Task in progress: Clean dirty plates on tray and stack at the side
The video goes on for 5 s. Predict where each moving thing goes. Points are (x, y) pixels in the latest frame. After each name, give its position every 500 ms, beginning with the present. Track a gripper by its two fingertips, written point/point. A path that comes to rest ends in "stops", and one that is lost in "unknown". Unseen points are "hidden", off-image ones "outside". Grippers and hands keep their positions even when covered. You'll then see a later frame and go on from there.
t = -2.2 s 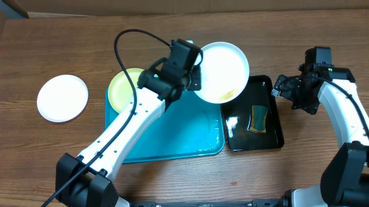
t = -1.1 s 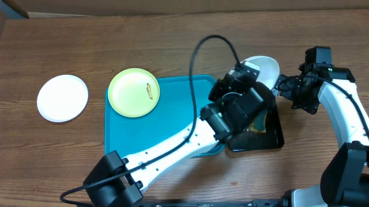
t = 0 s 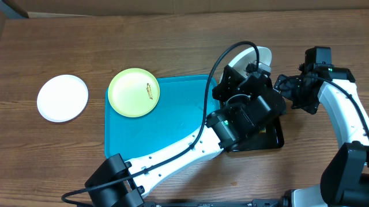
white plate: (247, 71) (252, 72) (244, 75) (139, 75) (60, 83) (52, 90) (51, 91) (56, 94) (62, 97) stops
robot's left gripper: (227, 67)/(227, 67) (232, 68)/(232, 68) (217, 71)/(217, 71) (111, 72)/(111, 72) (37, 105)/(37, 105) (37, 112)/(37, 111) (35, 111)/(35, 111) (34, 119)/(44, 100) (75, 106)/(83, 89) (104, 97)/(115, 90) (102, 97)/(112, 92)

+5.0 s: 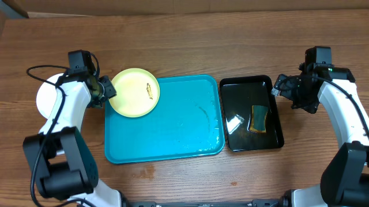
yellow plate: (134, 93) (139, 91) (167, 99) (184, 105) (184, 105) (187, 105) stops
robot's left gripper: (102, 97)/(112, 92) (119, 104)/(120, 104) (146, 112)/(148, 112) (156, 119)/(165, 117) (156, 116)/(163, 114) (163, 118)/(170, 117) (161, 118)/(172, 116) stops
robot's right gripper: (274, 92)/(299, 104) (274, 92)/(299, 104) (274, 92)/(299, 104) (274, 92)/(299, 104) (274, 90)/(299, 102) (258, 101)/(278, 109) (251, 111)/(273, 116) (250, 111)/(263, 114) (252, 113)/(264, 116) (250, 124)/(268, 128) (250, 130)/(265, 134)

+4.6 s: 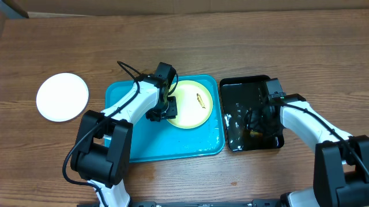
green and yellow sponge: (258, 125) (258, 126) (260, 126) (260, 128) (259, 131) (256, 132) (254, 126) (253, 119) (254, 122) (256, 125) (257, 125)
robot's right gripper: (251, 127)/(266, 130) (248, 126)/(267, 130) (250, 114)/(262, 117) (248, 114)/(261, 117) (252, 122)/(257, 123) (246, 127)/(260, 131) (252, 119)/(254, 119) (245, 104)/(265, 110) (249, 122)/(264, 126) (249, 121)/(265, 125) (249, 117)/(263, 121)

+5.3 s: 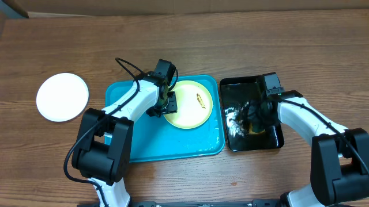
green and yellow sponge: (257, 124) (257, 109) (255, 108) (253, 100) (247, 97) (235, 98) (220, 93) (208, 93) (198, 95) (189, 97) (187, 98)
robot's left gripper: (159, 112)/(172, 110) (165, 110)/(166, 110) (164, 110)/(168, 109) (162, 110)/(169, 109) (165, 110)/(167, 110) (168, 111)/(169, 111) (170, 114)/(170, 114) (165, 116)/(165, 116) (163, 117)/(163, 116) stops
robot's right gripper: (255, 118)/(255, 118) (256, 101)/(256, 101) (255, 99)/(256, 99) (254, 90)/(254, 90) (240, 91)/(241, 91) (244, 96)/(245, 96) (226, 88)/(227, 88) (190, 91)/(191, 91) (192, 92)/(192, 92) (187, 102)/(200, 99) (183, 100)/(197, 92)

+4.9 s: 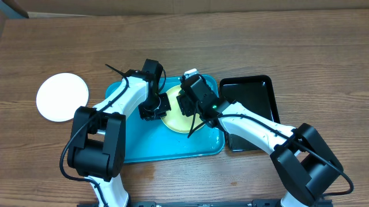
green and yellow sponge: (187, 98) (187, 99) (187, 99) (186, 97) (185, 97) (191, 98) (196, 99) (196, 100) (195, 99) (191, 95) (189, 94)
robot's right gripper: (182, 100)/(198, 93) (187, 102)/(194, 98) (187, 104)/(195, 98) (192, 103)/(193, 103) (193, 103)/(193, 103) (198, 108)/(198, 108) (204, 105)/(204, 105) (202, 106)/(202, 106) (200, 104)/(200, 104) (196, 99)/(196, 99) (193, 99)/(193, 99)

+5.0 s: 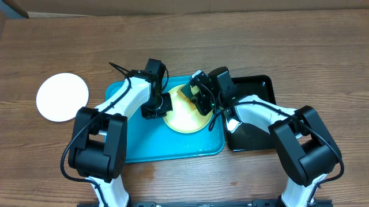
green and yellow sponge: (189, 94) (189, 87) (187, 95) (185, 103) (187, 107) (191, 105) (214, 100) (244, 104) (254, 108) (264, 111) (265, 113)
robot's right gripper: (193, 99)/(193, 99) (192, 90)/(193, 90) (196, 102)/(196, 102) (189, 107)/(189, 107) (188, 113)/(188, 113) (200, 107)/(200, 107) (209, 100)/(210, 100) (257, 106)/(257, 106) (259, 107)/(274, 107) (250, 106)/(276, 107) (247, 111)/(272, 113)

